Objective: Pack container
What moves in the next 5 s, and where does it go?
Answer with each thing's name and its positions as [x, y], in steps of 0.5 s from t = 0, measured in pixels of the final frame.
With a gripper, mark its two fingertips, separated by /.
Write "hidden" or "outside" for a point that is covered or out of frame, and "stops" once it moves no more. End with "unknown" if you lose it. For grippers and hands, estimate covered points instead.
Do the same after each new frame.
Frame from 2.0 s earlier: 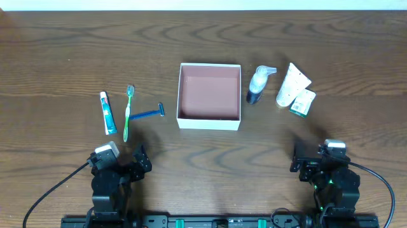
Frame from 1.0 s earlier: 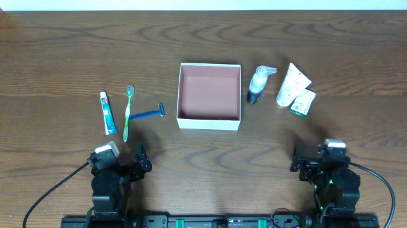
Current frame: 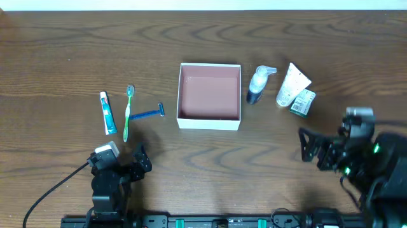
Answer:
clear pump bottle with dark liquid: [259, 84] [259, 84] [259, 84] [259, 84] [259, 84] [259, 84] [258, 84] [258, 84] [259, 82] [237, 70] [212, 75]
right gripper: [301, 129]/[340, 130] [273, 98]/[314, 91] [244, 76]/[285, 78] [239, 68]/[280, 79] [240, 63]/[282, 81] [245, 64]/[282, 82] [247, 68]/[277, 81] [250, 72]/[271, 79] [252, 71]/[272, 77] [231, 68]/[253, 72] [205, 75]/[224, 76]

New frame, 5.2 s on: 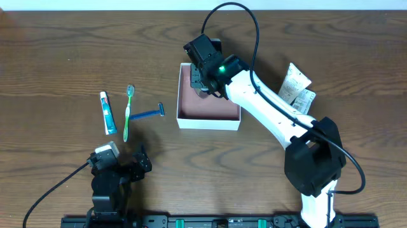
white lotion tube: [293, 85] [293, 85] hidden [293, 85] [294, 85] [290, 75] [237, 75] [221, 73] [218, 70] stops
right gripper: [194, 77]/[212, 77] [188, 81]/[219, 81] [224, 73]/[267, 73] [286, 61]/[324, 63] [290, 71]/[305, 75] [287, 67]/[304, 70] [240, 76]/[257, 77] [212, 71]/[231, 73] [215, 72]/[249, 73] [264, 67]/[304, 71] [288, 86]/[328, 100]

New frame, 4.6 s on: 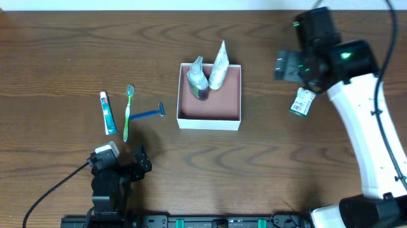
green and white soap pack: [303, 103] [303, 103] [303, 103] [304, 104] [284, 110] [262, 117] [253, 122] [253, 122] [262, 120] [246, 105] [228, 97]
right gripper: [278, 66]/[318, 71] [290, 91]/[331, 108] [288, 96]/[321, 112] [291, 101]/[316, 112] [277, 99]/[295, 105] [259, 99]/[282, 105] [247, 106]/[279, 116] [244, 111]/[268, 119] [254, 110]/[275, 117] [240, 102]/[258, 106] [221, 97]/[239, 101]

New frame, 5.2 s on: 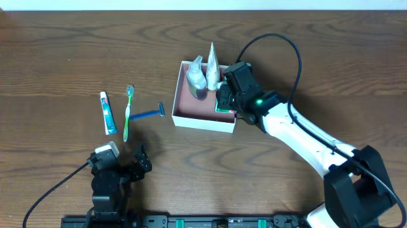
green and white soap pack: [225, 98] [220, 105] stops
teal toothpaste tube: [108, 113] [108, 113] [108, 113] [108, 113] [108, 113] [108, 113] [108, 113] [107, 114] [105, 116] [118, 103] hidden
left gripper: [141, 145]/[135, 154] [141, 145]/[135, 154] [141, 145]/[135, 154] [140, 142]/[130, 151] [129, 121]/[104, 128] [116, 102]/[92, 108] [114, 106]/[99, 109] [110, 108]/[101, 109] [108, 109]/[100, 111] [119, 100]/[112, 102] [163, 118]/[155, 111]
right gripper: [218, 98]/[235, 101] [225, 99]/[250, 106] [274, 89]/[305, 105] [302, 95]/[328, 114] stops

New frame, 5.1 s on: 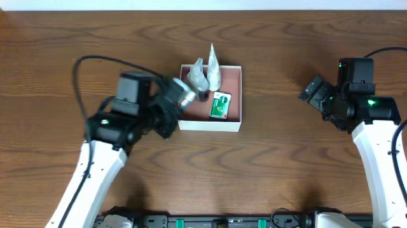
green toothbrush: hidden hidden [128, 113] [128, 113] [128, 113] [128, 114] [129, 114] [148, 105] [192, 105] [209, 108] [206, 113]
left gripper: [173, 124]/[165, 114] [185, 121]/[178, 110] [197, 119]/[191, 106] [170, 112]/[159, 105] [142, 105]/[127, 104] [133, 106]/[125, 106] [133, 108]/[127, 108] [149, 107]/[144, 106] [190, 111]/[186, 105] [192, 114]/[186, 105] [170, 117]/[159, 106]

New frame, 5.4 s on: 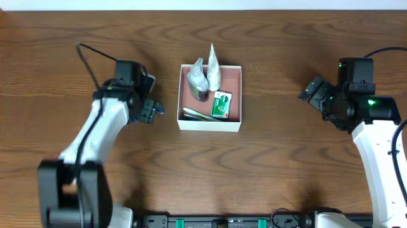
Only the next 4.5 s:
blue razor: [148, 113] [148, 114] [149, 115] [148, 112] hidden hidden [200, 104] stops
left gripper: [151, 119]/[137, 106] [153, 120]/[143, 111] [152, 116]/[146, 113] [168, 115]/[162, 111] [198, 115]/[192, 108] [189, 114]/[177, 107] [148, 114]/[123, 115] [132, 114]/[103, 118] stops
right gripper: [302, 95]/[328, 114] [302, 95]/[328, 114] [302, 95]/[328, 114] [302, 95]/[328, 114] [302, 95]/[328, 114] [302, 95]/[328, 114] [302, 95]/[328, 114] [307, 101]/[333, 119] [316, 110]/[343, 128] [323, 117]/[351, 134]

